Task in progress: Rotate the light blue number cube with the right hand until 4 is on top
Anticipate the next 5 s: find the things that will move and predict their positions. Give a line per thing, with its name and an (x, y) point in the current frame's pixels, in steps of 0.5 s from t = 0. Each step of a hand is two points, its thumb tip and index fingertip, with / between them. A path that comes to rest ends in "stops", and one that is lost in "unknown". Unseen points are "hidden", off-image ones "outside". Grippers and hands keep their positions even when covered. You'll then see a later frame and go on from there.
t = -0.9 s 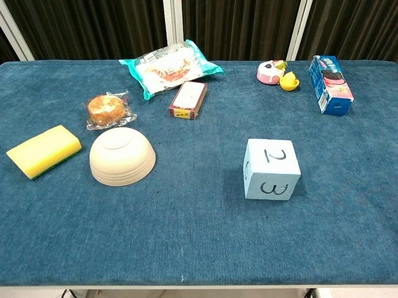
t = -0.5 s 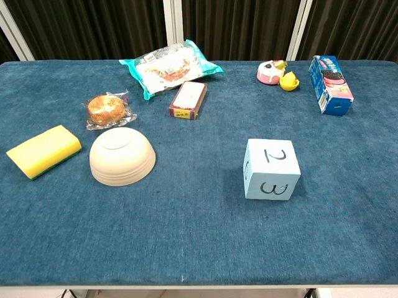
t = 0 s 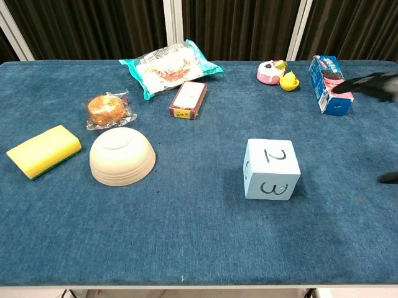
light blue number cube: (271, 169) (271, 169) (270, 168) (265, 152) (272, 123) (285, 120) (292, 125) (313, 127) (312, 128) (311, 128) (308, 126)
right robot hand: (379, 179)/(333, 91) (282, 196)/(243, 120) (268, 188)/(245, 138) (256, 166)/(243, 131) (266, 133)/(253, 101) (284, 130)/(271, 98) (294, 134)/(281, 101) (318, 142)/(305, 84) (338, 141)/(315, 84) (328, 143)/(304, 91) (309, 139)/(296, 100)

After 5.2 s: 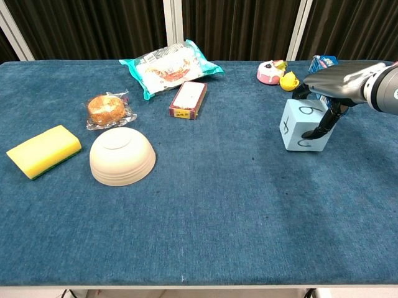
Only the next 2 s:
light blue number cube: (307, 125) (290, 96) (288, 108) (279, 125) (285, 133)
right robot hand: (303, 136)/(294, 102) (288, 106)/(283, 72) (289, 115)/(292, 84) (280, 132)/(281, 101) (301, 139)/(293, 91)

